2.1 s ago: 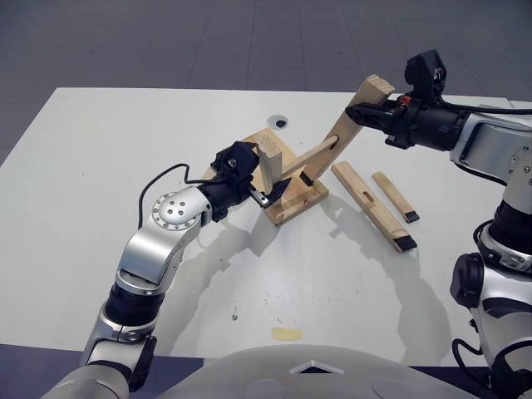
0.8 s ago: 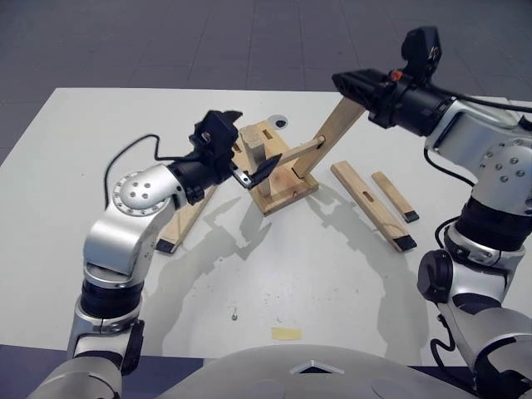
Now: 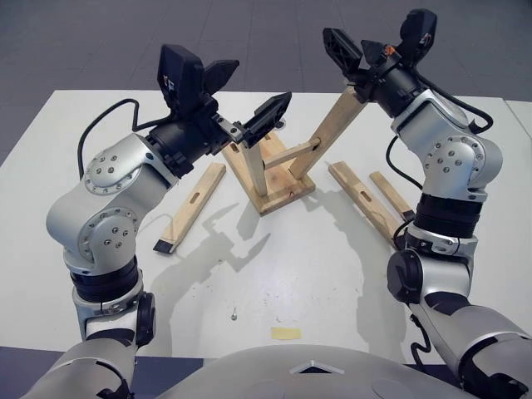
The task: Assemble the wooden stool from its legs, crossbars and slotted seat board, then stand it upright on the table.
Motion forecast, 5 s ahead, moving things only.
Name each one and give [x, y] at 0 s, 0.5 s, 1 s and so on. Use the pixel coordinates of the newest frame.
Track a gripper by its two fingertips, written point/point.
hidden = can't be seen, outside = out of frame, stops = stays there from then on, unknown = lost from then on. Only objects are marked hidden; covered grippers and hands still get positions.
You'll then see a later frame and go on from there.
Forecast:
slotted wooden seat board: [267, 166] [269, 166] [301, 160] [304, 163] [308, 167] [311, 170] [307, 166] [300, 160] stops
wooden stool leg: [327, 136] [331, 135] [358, 93] [351, 90] [343, 88] [336, 85] [323, 80] [301, 74] stops
wooden stool leg: [254, 160] [255, 160] [367, 141] [374, 134] [382, 126] [389, 119] [381, 108] [364, 92] stops
wooden crossbar: [291, 154] [293, 154] [358, 119] [358, 114] [358, 110] [358, 106] [348, 99] [329, 88] stops
wooden crossbar: [396, 197] [396, 197] [402, 199] [403, 199] [403, 200] [404, 201] [404, 201] hidden [404, 201] [406, 202] [391, 179]
left gripper: [239, 62]/[291, 92] [185, 25]/[243, 36] [199, 46]/[252, 57] [203, 59]/[255, 71] [208, 73]/[258, 84] [213, 86]/[261, 97] [213, 91]/[260, 103] [215, 102]/[261, 114] [209, 111]/[256, 123] [209, 116]/[255, 126] [222, 102]/[263, 110]
right gripper: [324, 29]/[362, 41] [379, 43]/[411, 47] [391, 27]/[446, 23] [375, 63]/[421, 63] [360, 98]/[396, 104] [345, 133]/[371, 144] [359, 126]/[415, 128] [360, 123]/[417, 125] [399, 184]/[454, 188] [394, 210]/[434, 213] [382, 191]/[404, 192]

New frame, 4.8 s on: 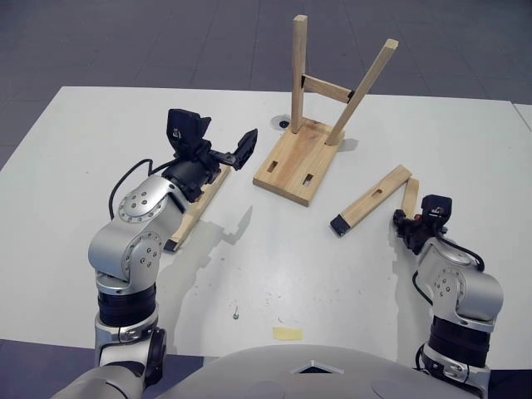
wooden crossbar: [409, 204] [363, 141] [318, 79] [288, 74] [266, 81] [182, 87] [173, 155] [176, 171] [178, 172] [179, 170] [183, 170]
left gripper: [211, 118]/[257, 129] [238, 79]/[272, 82] [265, 39]/[286, 35] [271, 37]/[287, 32] [271, 44]/[283, 41] [181, 54]/[190, 54] [169, 130]/[176, 130] [173, 148]/[178, 146] [175, 149]/[181, 148] [175, 146]/[181, 145] [181, 147]/[187, 147]
right gripper: [398, 210]/[421, 214] [358, 162]/[380, 159] [318, 114]/[340, 103] [292, 111]/[312, 97] [273, 119]/[291, 103] [283, 121]/[313, 99] [298, 120]/[350, 92] [300, 120]/[357, 90] [299, 123]/[355, 93] [298, 126]/[352, 95] [296, 129]/[350, 98]

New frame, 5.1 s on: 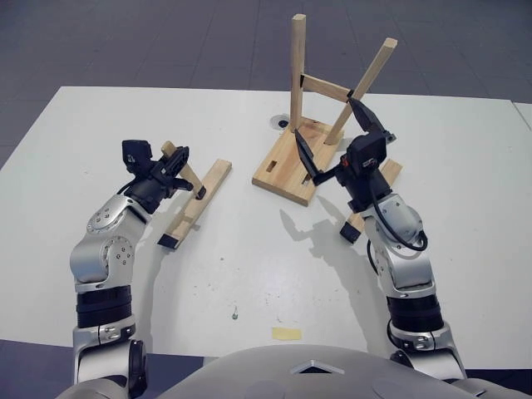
wooden stool leg: [195, 204] [191, 204] [190, 206] [190, 207] stops
wooden crossbar: [184, 170] [181, 172] [181, 175] [181, 179] [180, 182] stops
left gripper: [183, 148]/[189, 147] [180, 149]/[187, 149] [181, 153]/[188, 154] [183, 157]/[190, 159] [181, 160]/[189, 162] [180, 162]/[188, 165] [172, 151]/[183, 154] [146, 103]/[170, 106] [116, 22]/[169, 25] [153, 100]/[201, 112] [146, 75]/[198, 90]
right gripper: [295, 129]/[349, 98] [294, 130]/[348, 97] [294, 125]/[350, 92] stops

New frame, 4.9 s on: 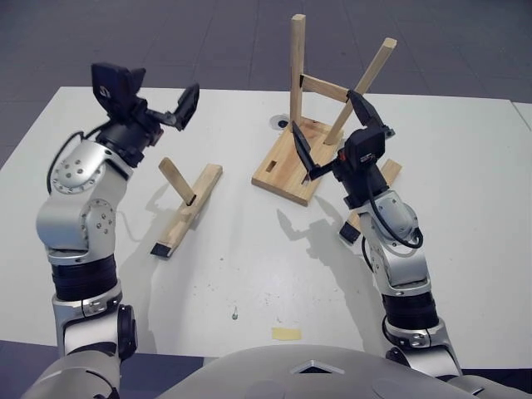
wooden stool leg: [187, 210] [187, 210] [187, 210] [187, 210] [190, 209] [201, 106] [264, 101] [279, 133] [283, 138] [299, 145] [366, 152]
wooden crossbar: [177, 181] [175, 181] [179, 182] [175, 180] [182, 181] [163, 78] [226, 78] [250, 112] [253, 119] [270, 127] [335, 133]
left gripper: [145, 68]/[198, 84] [149, 103]/[196, 116] [133, 145]/[179, 160] [169, 205]/[201, 224] [174, 208]/[194, 221] [181, 126]/[206, 135] [237, 126]/[260, 141] [249, 150]/[269, 167] [251, 153]/[269, 172] [247, 155]/[265, 178] [229, 152]/[257, 185]
right gripper: [293, 121]/[350, 91] [296, 119]/[352, 89] [296, 127]/[352, 100] [295, 130]/[351, 103] [298, 127]/[354, 101] [316, 101]/[351, 111] [298, 73]/[320, 90] [285, 73]/[308, 91] [290, 98]/[305, 110] [309, 113]/[318, 122] [382, 124]/[389, 132]

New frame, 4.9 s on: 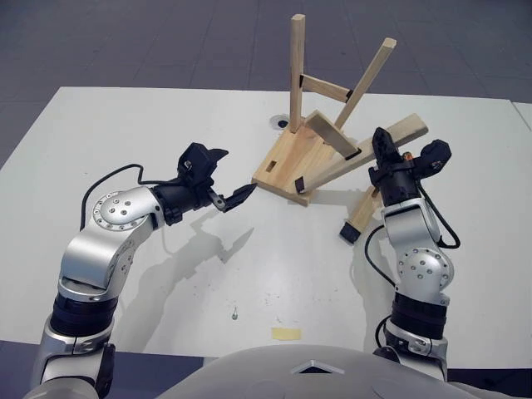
slotted wooden seat board: [298, 160] [313, 159] [325, 157] [325, 157] [325, 157] [323, 155] [320, 150] [316, 148] [314, 147] [312, 149] [304, 158]
wooden stool leg: [298, 74] [301, 76] [304, 78] [302, 78] [302, 78] [302, 75] [300, 70] [293, 69] [290, 68] [286, 70] [264, 84]
wooden stool leg: [361, 91] [365, 85] [368, 80] [366, 80] [366, 80] [366, 78] [363, 75] [356, 72] [354, 71] [349, 73] [325, 76]
wooden crossbar: [327, 88] [331, 86] [334, 85] [332, 85] [332, 85] [333, 82] [331, 78] [325, 76] [321, 75] [318, 76] [295, 85]
wooden stool leg: [362, 155] [382, 141] [397, 129] [394, 126] [390, 130] [386, 134] [383, 131] [375, 128] [369, 126] stops
wooden crossbar: [332, 135] [345, 128] [354, 123] [350, 123] [347, 129] [342, 135] [339, 130] [331, 128] [326, 127] [328, 129] [328, 139]
left gripper: [229, 151]/[257, 184] [229, 157]/[258, 192] [229, 161]/[260, 198] [231, 160]/[262, 197] [232, 159]/[263, 197] [232, 161]/[262, 198] [232, 163]/[261, 200] [233, 167]/[261, 203] [234, 169]/[261, 205] stops
right gripper: [379, 127]/[384, 136] [395, 111]/[409, 119] [406, 97]/[427, 105] [400, 93]/[423, 102] [396, 99]/[419, 109] [390, 108]/[413, 119] [385, 110]/[409, 120] [369, 115]/[400, 123] [367, 83]/[410, 92] [362, 40]/[422, 47] [376, 11]/[420, 13]

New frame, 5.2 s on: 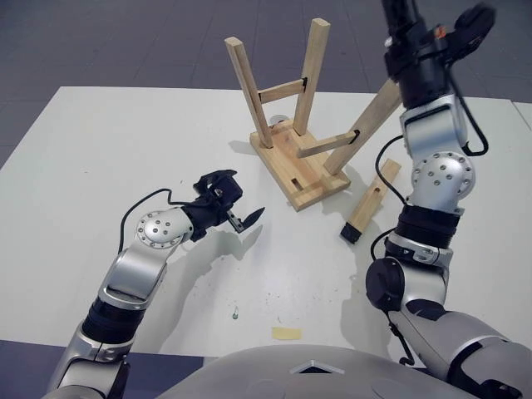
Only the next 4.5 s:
wooden stool leg: [372, 201] [372, 201] [372, 201] [375, 203] [382, 178] [385, 113] [389, 48] [372, 14] [325, 27] [278, 40]
left gripper: [237, 172]/[265, 208] [229, 170]/[259, 204] [232, 175]/[261, 209] [232, 174]/[261, 209] [231, 150]/[260, 180] [230, 92]/[260, 111] [229, 35]/[260, 42] [230, 0]/[258, 0] [233, 0]/[256, 0] [236, 0]/[254, 0]
right gripper: [387, 0]/[417, 0] [530, 21]/[530, 40] [380, 164]/[421, 175] [368, 190]/[395, 198] [372, 167]/[398, 171] [371, 103]/[407, 106] [369, 39]/[416, 40] [354, 14]/[405, 10] [319, 51]/[363, 37] [285, 87]/[322, 63]

